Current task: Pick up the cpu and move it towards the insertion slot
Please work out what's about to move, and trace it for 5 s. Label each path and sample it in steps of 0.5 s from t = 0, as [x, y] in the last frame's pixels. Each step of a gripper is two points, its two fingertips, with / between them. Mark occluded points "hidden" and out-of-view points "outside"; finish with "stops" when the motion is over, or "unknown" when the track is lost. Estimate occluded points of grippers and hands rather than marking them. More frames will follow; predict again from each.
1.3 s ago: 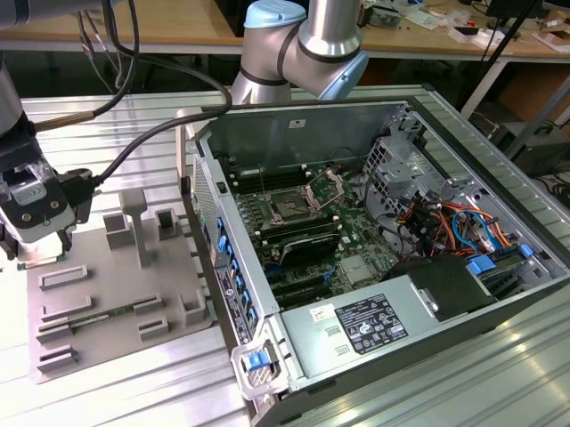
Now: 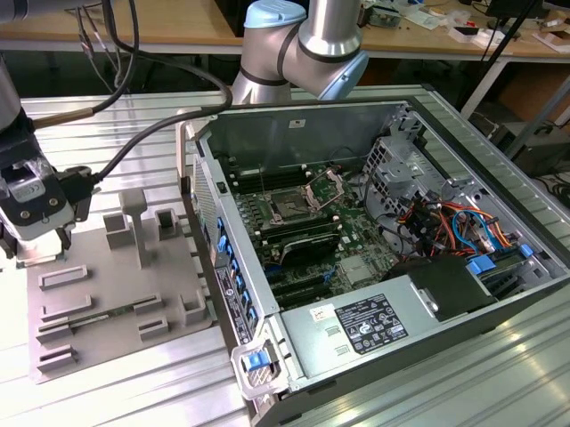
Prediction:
silver square CPU chip: [38, 247] [38, 247] [37, 246] [37, 245] [36, 244] [36, 242] [35, 241] [34, 240] stops
gripper: [65, 241]/[19, 250] [65, 240]/[19, 249] [65, 239]/[18, 248] [64, 238]/[18, 248] [64, 238]/[17, 247] [63, 236]/[16, 245] [63, 235]/[15, 244] stops

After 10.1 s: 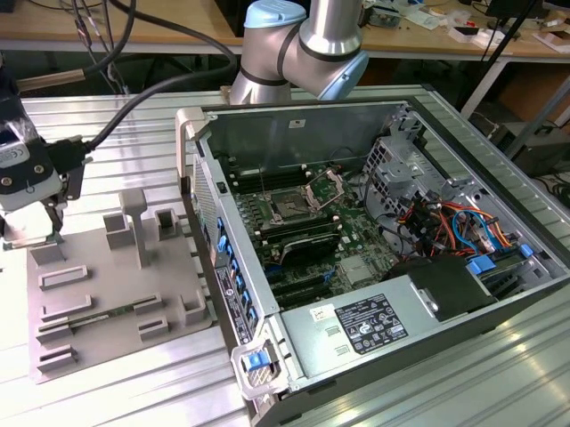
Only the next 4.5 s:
silver square CPU chip: [28, 227] [27, 225] [26, 224] [25, 223] [24, 221] [23, 220] [23, 219] [22, 217] stops
gripper: [57, 222]/[7, 231] [56, 221]/[6, 230] [56, 220]/[5, 229] [55, 219]/[5, 228] [55, 217]/[4, 226] [54, 216]/[3, 225] [54, 215]/[2, 224] [53, 214]/[1, 223] stops

